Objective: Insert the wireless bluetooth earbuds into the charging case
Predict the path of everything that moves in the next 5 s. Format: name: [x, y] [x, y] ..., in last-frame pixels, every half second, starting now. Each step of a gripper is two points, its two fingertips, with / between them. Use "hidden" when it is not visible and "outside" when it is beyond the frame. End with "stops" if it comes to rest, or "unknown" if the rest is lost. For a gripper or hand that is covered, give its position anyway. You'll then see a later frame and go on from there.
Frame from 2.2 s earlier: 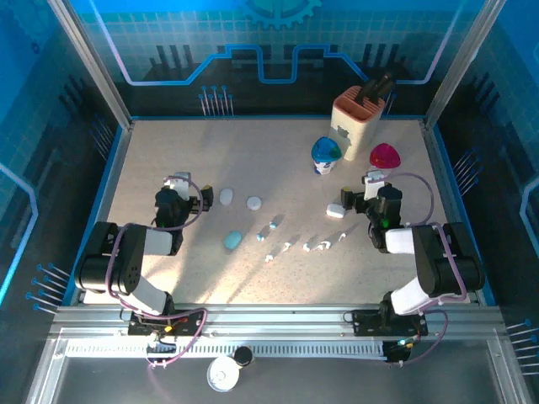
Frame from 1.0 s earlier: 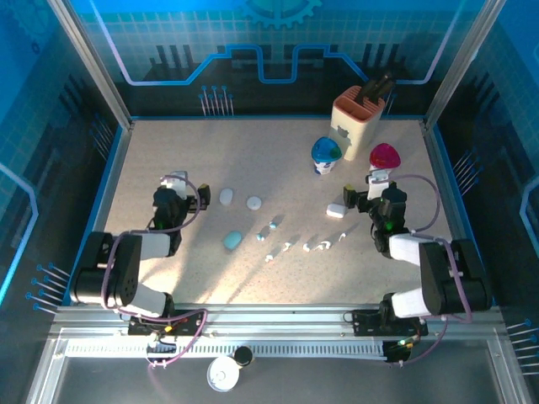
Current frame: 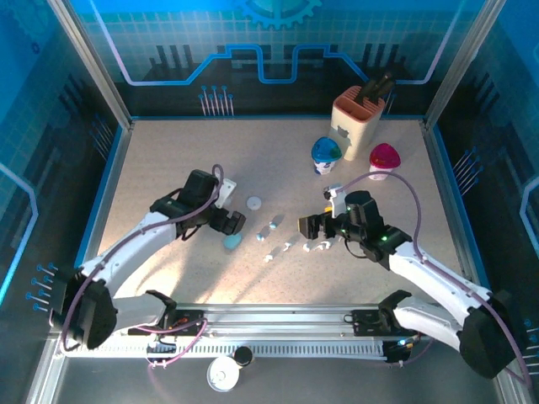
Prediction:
light blue charging case: [232, 240] hidden hidden hidden [255, 219] [277, 221] [285, 222] [287, 221] [287, 219] [292, 211] [296, 203]
robot's left gripper: [215, 205]/[240, 220] [219, 229]/[240, 244] [224, 234]/[241, 247] [228, 239]/[236, 246] [252, 218]/[259, 227] [277, 217]/[280, 229] [282, 219]/[285, 231] [282, 217]/[285, 229] [279, 209]/[289, 235] [283, 193]/[299, 221] [299, 193]/[307, 216]
robot's right gripper: [301, 219]/[325, 211] [297, 223]/[321, 215] [296, 221]/[320, 213] [299, 220]/[324, 215] [299, 208]/[316, 213] [287, 216]/[297, 222] [281, 219]/[287, 223] [283, 217]/[288, 220] [289, 213]/[292, 216] [305, 198]/[306, 202] [309, 190]/[308, 194]

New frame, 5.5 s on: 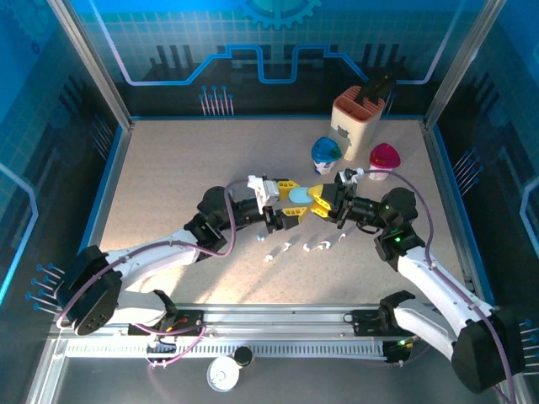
robot's left gripper: [302, 190]/[308, 208] [303, 188]/[308, 209] [303, 190]/[308, 205] [304, 195]/[307, 207] [302, 197]/[304, 208] [300, 201]/[301, 213] [300, 204]/[301, 215] stops
robot's right gripper: [309, 193]/[308, 198] [309, 191]/[308, 196] [309, 191]/[308, 196] [315, 186]/[310, 202] [329, 180]/[337, 188] [307, 212]/[323, 185] [301, 211]/[318, 182] [304, 200]/[324, 173] [303, 195]/[322, 171] [301, 200]/[314, 180] [305, 196]/[306, 195]

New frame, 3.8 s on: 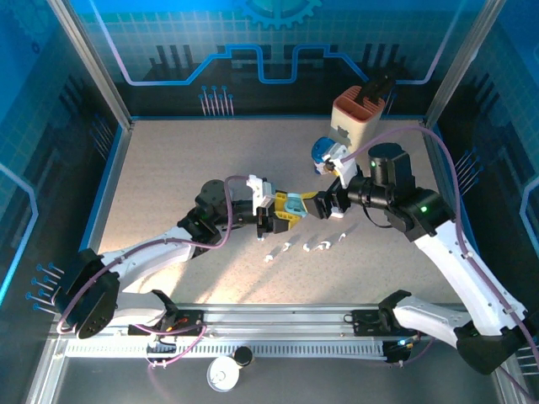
robot's left gripper: [299, 205]/[300, 216] [299, 209]/[300, 220] [299, 209]/[300, 220] [300, 202]/[301, 220] [299, 194]/[303, 216] stops
robot's right gripper: [304, 195]/[325, 170] [302, 197]/[317, 174] [302, 201]/[310, 187] [307, 191]/[307, 191] [308, 186]/[308, 186] stops

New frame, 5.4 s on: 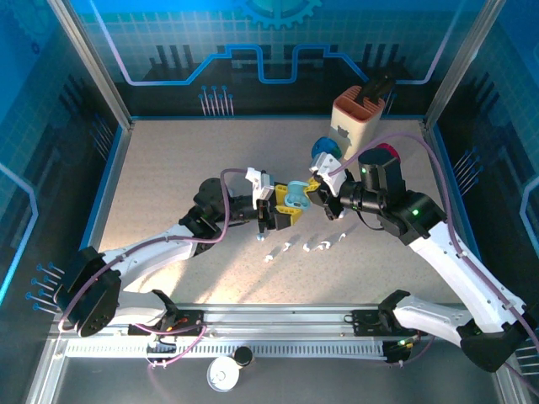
light blue charging case: [296, 195] [297, 195] [297, 195] [297, 196] [297, 197] [296, 196] [286, 188] [277, 181] [255, 167] [226, 149] [196, 131]
robot's left gripper: [300, 197]/[302, 211] [300, 198]/[302, 212] [300, 197]/[302, 213] [300, 198]/[302, 212] [300, 198]/[302, 212] [300, 200]/[302, 210] [299, 198]/[300, 209] [283, 189]/[286, 199] [256, 168]/[261, 177] [213, 142]/[220, 148] [194, 132]/[201, 138]
robot's right gripper: [305, 187]/[305, 187] [306, 187]/[306, 187] [306, 187]/[306, 187] [306, 187]/[306, 187] [306, 189]/[306, 189] [306, 188]/[306, 188] [312, 184]/[324, 167] [329, 175]/[342, 174] [291, 219]/[303, 221] [266, 230]/[279, 225] [255, 241]/[266, 232]

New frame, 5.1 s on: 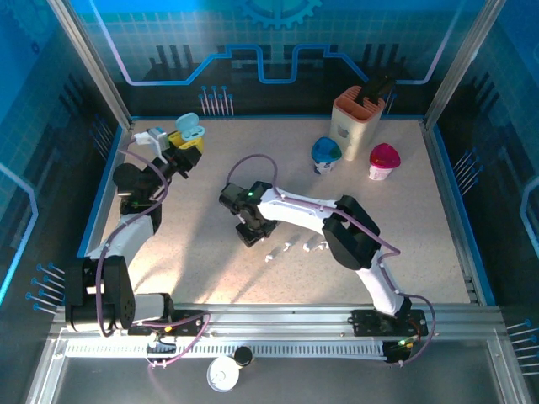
light blue charging case: [190, 127] [191, 128] [191, 128] [192, 129] [193, 130] [214, 138] [236, 147] [257, 156] [277, 167] [284, 171] [288, 173]
blue and white earbud: [260, 237] hidden hidden hidden hidden hidden hidden [305, 192] [298, 173] [288, 175] [285, 176]
robot's left gripper: [193, 132]/[200, 137] [193, 132]/[200, 138] [194, 133]/[201, 139] [194, 133]/[201, 139] [195, 134]/[202, 140] [196, 135]/[203, 141] [235, 150]/[241, 159] [259, 158]/[265, 167] [277, 168]/[283, 178] [286, 172]/[291, 183] [287, 173]/[293, 184]
robot's right gripper: [252, 241]/[263, 232] [256, 241]/[264, 233] [259, 239]/[265, 232] [260, 237]/[266, 231] [262, 234]/[266, 232] [283, 223]/[286, 222] [302, 208]/[305, 209] [307, 187]/[310, 189] [301, 168]/[302, 170] [288, 169]/[289, 170] [285, 174]/[286, 175]

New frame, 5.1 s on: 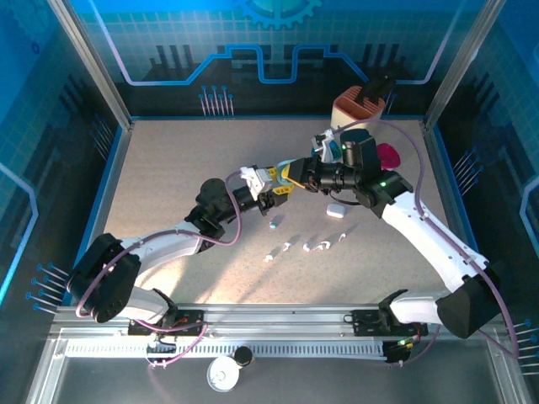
light blue charging case: [288, 173] [288, 174] [284, 169] [246, 161] [243, 162] [240, 163] [240, 164] [240, 165] [241, 166] [243, 171] [245, 175]
blue and white earbud: [285, 177] [286, 178] [280, 174] [243, 167] [240, 168] [237, 169] [236, 170] [237, 171] [237, 172] [240, 176] [242, 179]
robot's left gripper: [287, 173]/[293, 184] [287, 174]/[293, 185] [282, 169]/[289, 179] [246, 162]/[254, 171] [239, 164]/[248, 172] [239, 165]/[248, 173] [239, 165]/[248, 173] [240, 166]/[248, 175] [240, 167]/[249, 176] [241, 169]/[249, 177] [246, 178]/[254, 187]
robot's right gripper: [284, 174]/[286, 176] [285, 175]/[289, 177] [287, 174]/[295, 177] [294, 202]/[305, 205] [272, 226]/[282, 230] [266, 227]/[275, 232] [266, 221]/[274, 225] [267, 219]/[273, 222] [267, 219]/[272, 222] [269, 218]/[273, 220] [290, 213]/[295, 214]

